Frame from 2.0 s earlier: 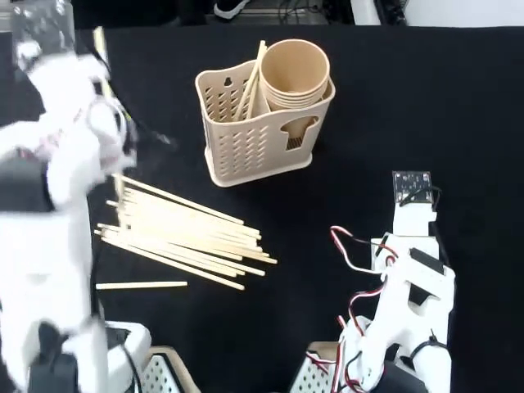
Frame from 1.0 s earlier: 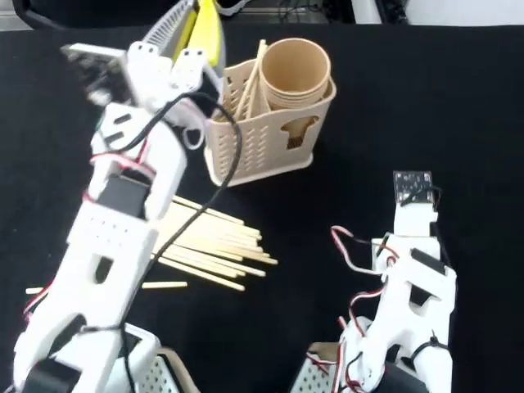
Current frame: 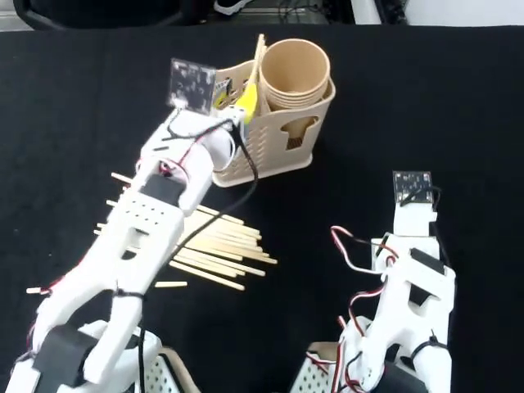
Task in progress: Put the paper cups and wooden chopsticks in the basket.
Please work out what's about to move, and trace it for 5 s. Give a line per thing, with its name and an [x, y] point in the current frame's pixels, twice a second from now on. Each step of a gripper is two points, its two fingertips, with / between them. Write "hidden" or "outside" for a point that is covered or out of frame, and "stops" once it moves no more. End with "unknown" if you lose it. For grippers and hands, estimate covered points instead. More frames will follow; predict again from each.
wooden chopstick: [173, 264] [173, 264] [163, 276] [153, 288] [143, 300] [125, 276] [93, 159] [67, 72] [182, 56] [215, 62] [198, 31]
wooden chopstick: [107, 287] [107, 287] [105, 290] [102, 294] [99, 297] [102, 291] stops
left gripper: [254, 82]/[231, 79] [147, 95]/[102, 92] [135, 150]/[108, 145] [123, 205]/[114, 199] [111, 260]/[120, 252] [97, 237]/[104, 229] [75, 116]/[64, 120] [21, 51]/[11, 57] [174, 48]/[163, 46] [215, 54]/[205, 52] [193, 19]/[181, 18]

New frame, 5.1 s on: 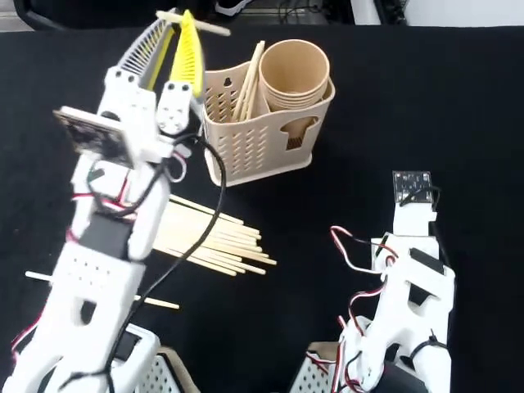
wooden chopstick: [193, 23] [201, 70] [219, 99] [254, 131] stops
wooden chopstick: [166, 251] [166, 251] [166, 251] [166, 251] [166, 251] [166, 251] [158, 261] [143, 267] [126, 207] [107, 141] [146, 78]
wooden chopstick: [171, 247] [171, 247] [171, 247] [171, 247] [171, 247] [171, 247] [162, 258] [147, 266] [129, 205] [111, 136] [151, 74]
wooden chopstick: [193, 250] [193, 250] [193, 250] [193, 250] [193, 250] [193, 250] [209, 308] [231, 391] stops
wooden chopstick: [205, 244] [205, 244] [205, 244] [205, 244] [205, 244] [205, 244] [201, 268] [198, 300] [218, 276] [227, 267] [227, 267]
wooden chopstick: [170, 241] [170, 241] [170, 241] [170, 241] [170, 241] [170, 241] [159, 257] [143, 280] stops
wooden chopstick: [195, 238] [195, 238] [195, 238] [195, 238] [195, 238] [195, 238] [179, 265] [156, 305] stops
wooden chopstick: [189, 233] [189, 233] [189, 233] [189, 233] [189, 233] [189, 233] [178, 255] [160, 279] [136, 217] [125, 217] [124, 233]
left gripper: [187, 11]/[175, 9] [192, 46]/[178, 48] [204, 67]/[185, 69] [198, 91]/[162, 89] [117, 151]/[85, 145] [116, 220]/[136, 197] [112, 244]/[140, 223] [103, 231]/[112, 222] [80, 164]/[75, 166] [56, 97]/[45, 106] [103, 28]/[91, 35]

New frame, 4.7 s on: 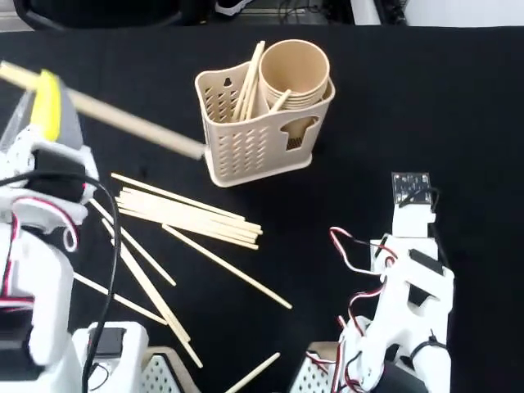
wooden chopstick: [98, 113] [178, 54] [196, 67] [223, 85] [231, 91] [234, 95] stops
wooden chopstick: [104, 106] [183, 53] [199, 66] [224, 86] [232, 93] [236, 96] stops
wooden chopstick: [124, 233] [124, 233] [124, 233] [124, 233] [126, 230] [127, 225] [133, 236] [147, 294] [142, 300] stops
wooden chopstick: [185, 223] [185, 223] [185, 223] [185, 223] [185, 225] [185, 227] [180, 231] [161, 229] [143, 180] [120, 92] [151, 28]
wooden chopstick: [185, 216] [185, 216] [185, 216] [185, 216] [183, 216] [180, 216] [168, 216] [127, 209] [118, 158] [97, 70] [130, 7]
wooden chopstick: [188, 229] [188, 229] [188, 229] [188, 229] [188, 230] [187, 230] [184, 238] [172, 265] stops
left gripper: [46, 70]/[34, 81] [141, 0]/[129, 4] [174, 12]/[163, 18] [208, 47]/[166, 51] [181, 103]/[153, 99] [138, 163]/[136, 150] [103, 210]/[120, 192] [99, 199]/[107, 190] [92, 135]/[92, 131] [75, 46]/[63, 49] [109, 0]/[96, 0]

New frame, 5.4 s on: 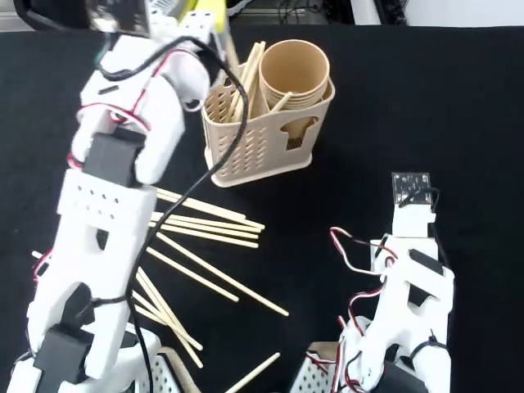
wooden chopstick: [146, 280] [146, 280] [146, 280] [146, 280] [143, 277] [137, 270] [131, 262] [120, 229] [102, 156] [145, 99] [187, 43]
wooden chopstick: [157, 304] [157, 304] [157, 304] [157, 304] [154, 300] [146, 292] [138, 283] [127, 248] [113, 172] [151, 111] [190, 49]
wooden chopstick: [142, 300] [142, 300] [142, 300] [142, 300] [141, 295] [136, 282] [132, 268] [126, 238] [116, 182] [116, 186] [116, 191]
wooden chopstick: [225, 37] [223, 63] [222, 80] [222, 92] [222, 98] stops
wooden chopstick: [219, 20] [225, 73] [227, 96] [227, 98] stops
left gripper: [208, 0]/[196, 0] [223, 47]/[212, 46] [192, 120]/[194, 110] [132, 212]/[155, 188] [93, 263]/[125, 234] [87, 253]/[109, 232] [81, 243]/[94, 231] [73, 197]/[75, 193] [62, 95]/[52, 100] [109, 47]/[98, 50] [156, 0]/[144, 0]

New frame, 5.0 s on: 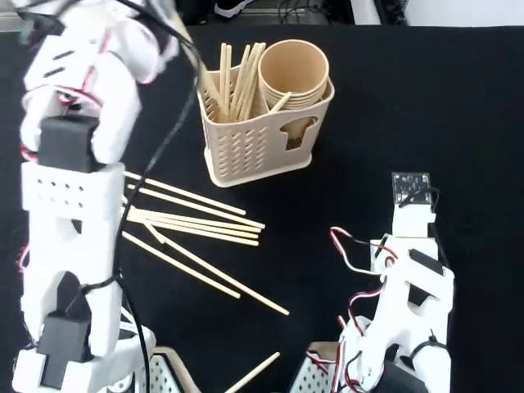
wooden chopstick: [231, 391] [231, 391] [231, 391] [231, 391] [231, 391] [231, 391] [231, 391] [231, 391] [224, 391] [217, 390] [215, 389]
wooden chopstick: [223, 274] [223, 274] [223, 274] [223, 274] [223, 274] [223, 274] [182, 328] stops
wooden chopstick: [187, 43] [203, 61] [218, 80] [234, 98] stops
wooden chopstick: [190, 49] [207, 68] [224, 86] [241, 105] stops
wooden chopstick: [116, 191] [116, 191] [116, 191] [116, 191] [116, 191] [108, 199] [100, 206] [75, 171] [37, 145] [4, 127] hidden
wooden chopstick: [189, 219] [189, 219] [189, 219] [189, 219] [189, 219] [189, 222] [161, 265] [146, 239] [115, 217] [96, 187] [145, 117]
wooden chopstick: [187, 224] [187, 224] [187, 224] [187, 224] [187, 224] [187, 227] [169, 278] [169, 261] stops
wooden chopstick: [187, 230] [187, 230] [187, 230] [187, 230] [187, 230] [187, 233] [157, 278] stops
wooden chopstick: [174, 261] [174, 261] [174, 261] [174, 261] [174, 261] [174, 261] [156, 286] [132, 251] [94, 221] [71, 185] [121, 118]
left gripper: [156, 0]/[144, 0] [177, 26]/[157, 25] [198, 53]/[170, 50] [219, 79]/[183, 75] [105, 185]/[136, 167] [109, 242]/[134, 213] [106, 237]/[115, 228] [93, 200]/[102, 193] [61, 177]/[59, 178] [43, 149]/[30, 155] [101, 81]/[87, 85]

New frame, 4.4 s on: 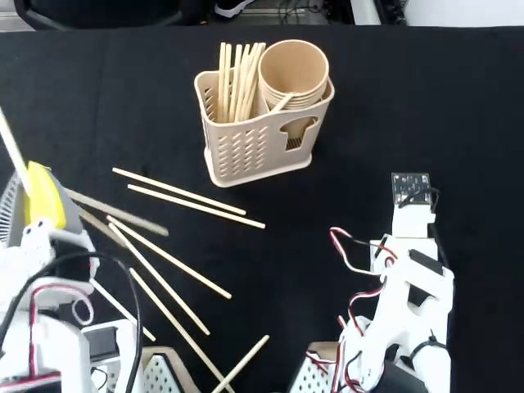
wooden chopstick: [4, 127] hidden hidden hidden hidden hidden hidden [366, 174] [351, 237] stops
wooden chopstick: [86, 201] [135, 131] [185, 61] [202, 13] [209, 2] [223, 7] [196, 2] [248, 111] stops
wooden chopstick: [61, 199] [111, 131] [160, 64] [181, 22] [188, 17] [199, 25] [168, 12] [174, 33] [199, 27] [209, 36] [212, 47]
left gripper: [32, 162]/[19, 170] [89, 95]/[76, 99] [147, 27]/[133, 28] [170, 0]/[156, 0] [181, 0]/[167, 0] [199, 0]/[185, 0] [146, 0]/[131, 0] [133, 0]/[120, 0] [173, 0]/[160, 0] [190, 4]/[177, 4] [216, 23]/[205, 25]

